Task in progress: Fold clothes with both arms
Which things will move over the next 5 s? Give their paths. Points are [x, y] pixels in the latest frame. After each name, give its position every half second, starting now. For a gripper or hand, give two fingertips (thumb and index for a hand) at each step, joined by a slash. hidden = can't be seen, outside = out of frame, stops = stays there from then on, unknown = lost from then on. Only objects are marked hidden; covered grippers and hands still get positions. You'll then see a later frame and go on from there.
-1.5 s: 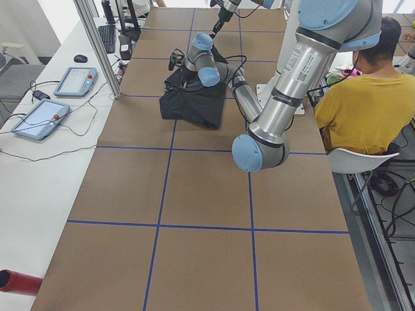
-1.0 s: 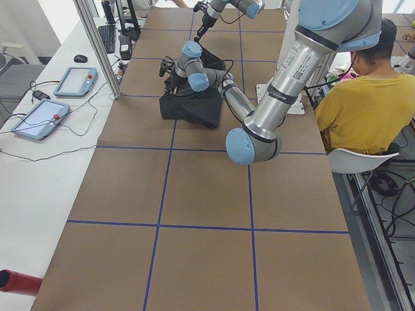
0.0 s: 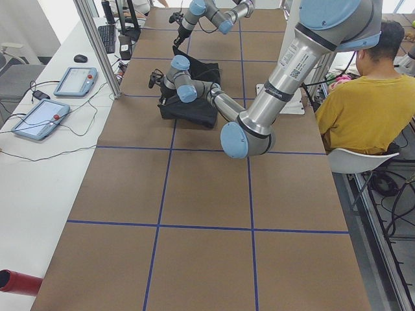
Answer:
black garment: [191, 92] [189, 93] [188, 94] [186, 95] [184, 96] stops
robot's left gripper: [159, 107]/[159, 107] [154, 115]/[154, 115] [153, 117]/[153, 117] [149, 116]/[149, 116] [146, 115]/[146, 115] [146, 114]/[147, 113] [153, 115]/[161, 107] [171, 121]/[180, 109] [190, 128]/[197, 116] [193, 132]/[199, 122] [194, 129]/[197, 124]
robot's right gripper: [175, 50]/[175, 49] [173, 54]/[173, 54] [174, 55]/[174, 55] [174, 55]/[175, 55] [175, 54]/[175, 54] [175, 55]/[176, 54] [175, 54]/[178, 47] [178, 51]/[182, 44] stops

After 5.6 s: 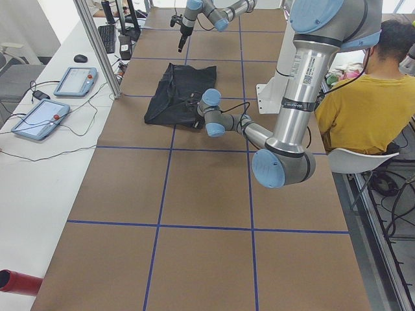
black garment: [182, 97] [177, 102] [171, 108] [164, 111] [161, 113] [161, 113] [161, 113] [161, 113] [161, 113] [161, 113] [163, 111]
pink plush toy: hidden hidden [353, 76] [346, 81] [342, 83] [347, 80] [357, 76] [364, 74] [361, 81] [357, 88] [354, 94]
robot's left gripper: [196, 124]/[196, 123] [182, 130]/[183, 130] [146, 141]/[146, 141] [126, 137]/[126, 137] [122, 131]/[129, 125] [131, 139]/[142, 127] [137, 141]/[147, 128] [139, 144]/[148, 130] stops
robot's right gripper: [180, 52]/[183, 45] [183, 55]/[185, 47] [184, 56]/[186, 49] [185, 57]/[187, 50] [182, 60]/[184, 52] [164, 77]/[168, 70] [155, 90]/[160, 85] [160, 94]/[164, 89] [162, 95]/[165, 89] [163, 96]/[166, 92] [165, 94]/[165, 93]

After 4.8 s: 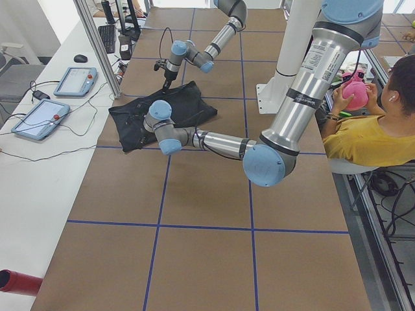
black garment: [161, 113] [166, 107] [171, 101] [176, 98] [179, 96] [183, 94] stops
pink plush toy: [355, 92] [353, 97] [351, 101] [350, 96] [349, 81] [348, 66] [352, 76] [360, 86] [360, 79] [353, 70] [346, 78]
hand on the left: [353, 97]/[344, 86] [354, 96]/[346, 86] [355, 95]/[348, 87] [352, 92]/[346, 84] [346, 86]/[341, 80] [340, 80]/[336, 75] [339, 85]/[335, 80] [344, 83]/[344, 76] [344, 80]/[345, 73] [340, 80]/[339, 75] [338, 84]/[335, 78]
hand on the right: [366, 90]/[366, 84] [363, 91]/[361, 84] [360, 92]/[356, 84] [357, 90]/[353, 83] [354, 86]/[351, 80] [351, 82]/[350, 77] [352, 91]/[350, 87] [364, 82]/[359, 77] [365, 79]/[364, 73] [359, 84]/[363, 77] [356, 83]/[356, 78]
robot's right gripper: [163, 96]/[166, 92] [165, 93]/[165, 93] [174, 84]/[174, 84] [192, 77]/[192, 76] [199, 75]/[199, 75] [198, 73]/[198, 72] [205, 74]/[206, 66] [216, 81]/[215, 72] [220, 81]/[219, 75] stops

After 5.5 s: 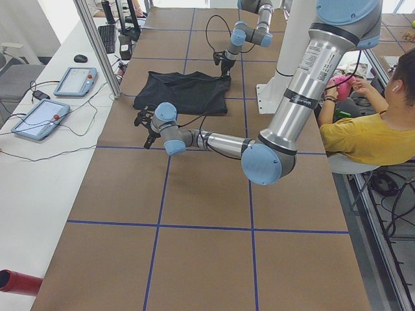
pink plush toy: [340, 86] [342, 91] [340, 85] [339, 79] [340, 75] [341, 71] [351, 75] [363, 81] [352, 83] [338, 84] [339, 78]
hand on the left: [336, 87]/[332, 80] [331, 92]/[328, 88] [335, 88]/[332, 83] [338, 85]/[334, 79] [338, 84]/[334, 79] [339, 83]/[335, 78] [343, 83]/[340, 76] [348, 82]/[346, 75] [347, 83]/[346, 75] stops
hand on the right: [353, 83]/[350, 78] [357, 79]/[358, 72] [354, 83]/[353, 77] [352, 86]/[350, 81] [352, 87]/[351, 82] [352, 88]/[351, 83] [359, 91]/[357, 86] [367, 94]/[365, 90] [364, 89]/[362, 84] [359, 82]/[356, 77] [357, 81]/[356, 75]
robot's left gripper: [148, 145]/[156, 132] [148, 145]/[156, 132] [148, 145]/[156, 132] [148, 145]/[156, 132] [148, 142]/[156, 129] [162, 125]/[168, 111] [190, 111]/[193, 96] [218, 111]/[218, 96] [231, 112]/[230, 99] [233, 109]/[233, 102] [231, 108]/[230, 100]
robot's right gripper: [222, 79]/[222, 78] [221, 78]/[221, 78] [225, 70]/[225, 70] [229, 71]/[229, 71] [229, 72]/[228, 67] [220, 65]/[219, 57] [215, 60]/[215, 53] [216, 56]/[216, 50] stops

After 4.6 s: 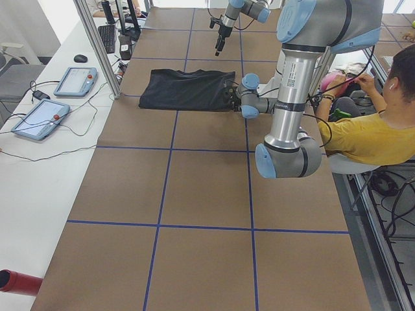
pink plush toy: [333, 84] [341, 75] [349, 66] [347, 68] [343, 71] [340, 74] [343, 74] [349, 80] [358, 90] [359, 89] [361, 89]
hand on the left: [346, 83]/[344, 75] [344, 82]/[342, 75] [342, 81]/[340, 74] [342, 82]/[339, 75] [341, 84]/[337, 77] [342, 86]/[337, 80] [345, 91]/[340, 84] [345, 93]/[340, 87] [344, 93]/[338, 88] [350, 94]/[342, 86] [355, 96]/[346, 85]
hand on the right: [357, 80]/[355, 75] [358, 82]/[356, 76] [358, 84]/[358, 77] [357, 84]/[357, 78] [356, 85]/[355, 78] [356, 85]/[355, 78] [359, 84]/[358, 77] [362, 81]/[361, 76] [365, 81]/[365, 75] [369, 86]/[370, 79] [373, 91]/[375, 83]
robot's right gripper: [216, 56]/[216, 49] [216, 56]/[216, 49] [216, 56]/[216, 49] [216, 56]/[216, 49] [216, 56]/[216, 50] [216, 57]/[216, 51] [215, 65]/[220, 60] [221, 75]/[225, 70] [220, 82]/[225, 77] [220, 84]/[225, 79] [220, 84]/[222, 82]

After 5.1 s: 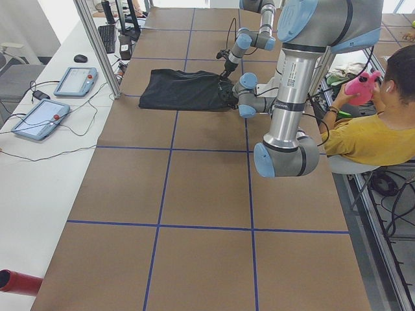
black garment: [189, 91] [196, 89] [204, 87] [210, 86] [213, 86] [217, 86] [215, 86] [212, 87] [209, 87] stops
pink plush toy: [361, 89] [358, 91] [356, 93] [354, 95] [355, 95] [356, 95] [356, 97] [356, 100] [357, 102] stops
hand on the left: [356, 96]/[346, 85] [355, 96]/[344, 88] [354, 97]/[342, 91] [353, 97]/[341, 93] [354, 98]/[343, 93] [356, 98]/[344, 92] [357, 96]/[347, 90] [358, 94]/[349, 86] [359, 91]/[352, 84] stops
hand on the right: [373, 91]/[375, 84] [370, 92]/[371, 85] [367, 92]/[366, 85] [365, 91]/[363, 85] [365, 87]/[365, 79] [365, 82]/[367, 74] [365, 85]/[367, 76] [366, 89]/[366, 80] [366, 93]/[366, 84] stops
robot's left gripper: [227, 104]/[227, 103] [227, 103]/[227, 103] [231, 90]/[231, 90] [246, 75]/[246, 75] [249, 70]/[249, 70] [233, 78]/[233, 78] [218, 79]/[218, 79] [205, 81]/[205, 81] [198, 86]/[198, 86] [194, 89]/[194, 89] [191, 92]/[191, 91]
robot's right gripper: [220, 84]/[222, 82] [220, 82]/[220, 82] [223, 76]/[224, 76] [249, 60]/[249, 60] [252, 55]/[252, 54] [239, 58]/[239, 57] [223, 63]/[224, 62] [214, 62]/[215, 62] [205, 66]/[205, 66] [198, 68]/[199, 68] [192, 71]/[193, 71]

